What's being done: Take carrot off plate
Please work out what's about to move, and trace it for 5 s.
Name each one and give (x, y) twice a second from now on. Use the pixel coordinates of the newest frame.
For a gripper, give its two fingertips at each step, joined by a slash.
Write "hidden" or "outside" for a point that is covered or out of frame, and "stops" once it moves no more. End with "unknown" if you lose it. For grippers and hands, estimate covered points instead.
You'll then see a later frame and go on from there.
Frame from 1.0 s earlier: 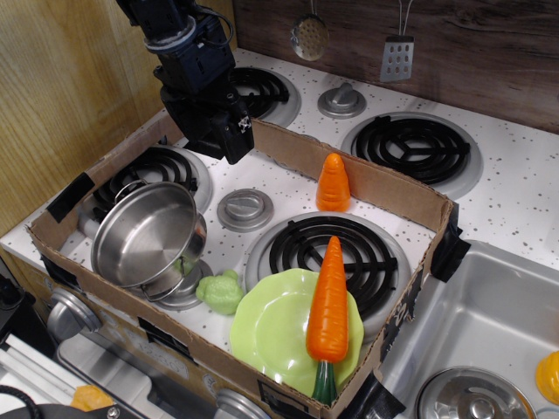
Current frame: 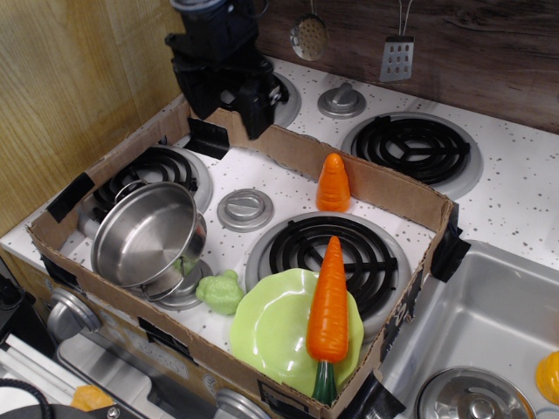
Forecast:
orange toy carrot with green stem: (328, 320) (328, 320) (328, 320) (328, 320) (315, 320) (296, 329) (306, 317) (295, 288) (283, 199) (236, 124) (218, 123)
black robot gripper: (203, 118)/(255, 139) (238, 185)/(315, 191) (260, 230)/(345, 231) (268, 282)/(353, 297) (265, 311)/(347, 327) (257, 336)/(339, 348) (280, 345)/(332, 351) (269, 316)/(318, 322) (252, 222)/(306, 231) (207, 148)/(242, 161) (194, 144)/(216, 160)

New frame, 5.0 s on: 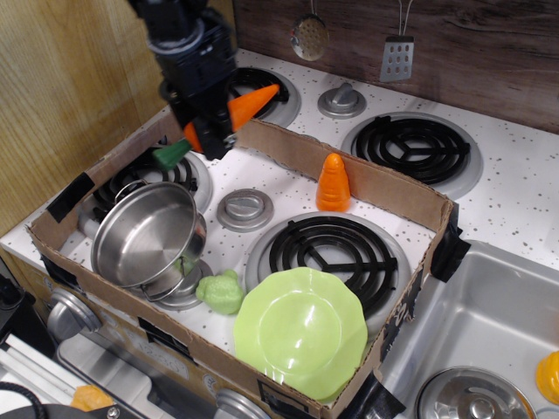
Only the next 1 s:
orange toy carrot with green stem: (218, 123) (195, 125) (178, 136)
black robot gripper: (194, 144)/(216, 160) (175, 140)/(186, 158) (162, 153)/(174, 173)

